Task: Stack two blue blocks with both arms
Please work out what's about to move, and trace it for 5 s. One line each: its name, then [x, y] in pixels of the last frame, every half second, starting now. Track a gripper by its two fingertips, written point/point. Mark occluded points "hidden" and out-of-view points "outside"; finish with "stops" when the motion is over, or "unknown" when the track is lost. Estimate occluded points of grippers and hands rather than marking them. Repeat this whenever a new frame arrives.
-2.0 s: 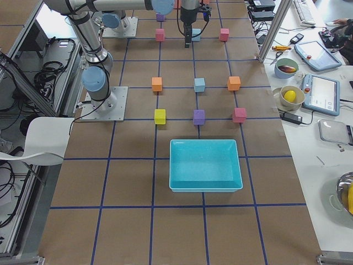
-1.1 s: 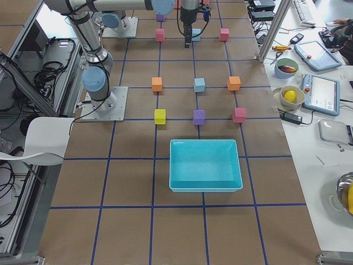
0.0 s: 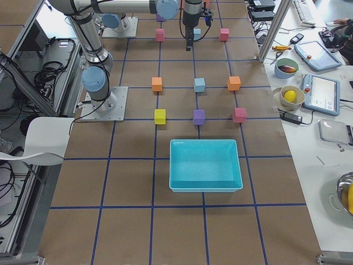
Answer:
light blue block: [200, 84] [200, 84] [200, 84] [199, 85] [199, 85] [203, 81] [208, 75] [209, 69] [211, 63] [212, 58] [212, 58]
robot's right gripper: [188, 40]/[189, 51] [201, 53]/[202, 64] [206, 66]/[209, 76] [201, 74]/[204, 85] [200, 78]/[202, 88] [200, 81]/[202, 87] [208, 72]/[209, 77] [213, 59]/[213, 65] [215, 54]/[215, 59] stops

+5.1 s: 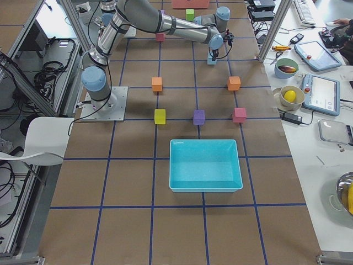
light blue block: hidden hidden [196, 35] [196, 35] [196, 35] [205, 31] [210, 35] [212, 44] [213, 51] stops
robot's left gripper: outside/[189, 1] [196, 10]/[195, 16] [197, 22]/[196, 29] [198, 30]/[197, 37] [197, 35]/[197, 40] [203, 32]/[204, 36] [215, 37]/[216, 41] [216, 49]/[217, 53] [215, 51]/[216, 56] [214, 50]/[217, 57] [213, 39]/[217, 46]
robot's right gripper: [213, 54]/[213, 60] [214, 51]/[215, 60] [217, 47]/[217, 57] [210, 43]/[211, 53] [196, 40]/[196, 51] [193, 43]/[192, 54] [188, 41]/[187, 52] [185, 42]/[185, 52] [186, 41]/[185, 52] stops

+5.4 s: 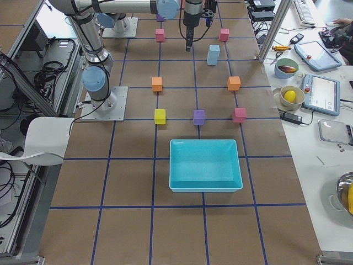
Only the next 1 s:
robot's left gripper: [207, 14]/[210, 20] outside/[191, 5] outside/[185, 0]

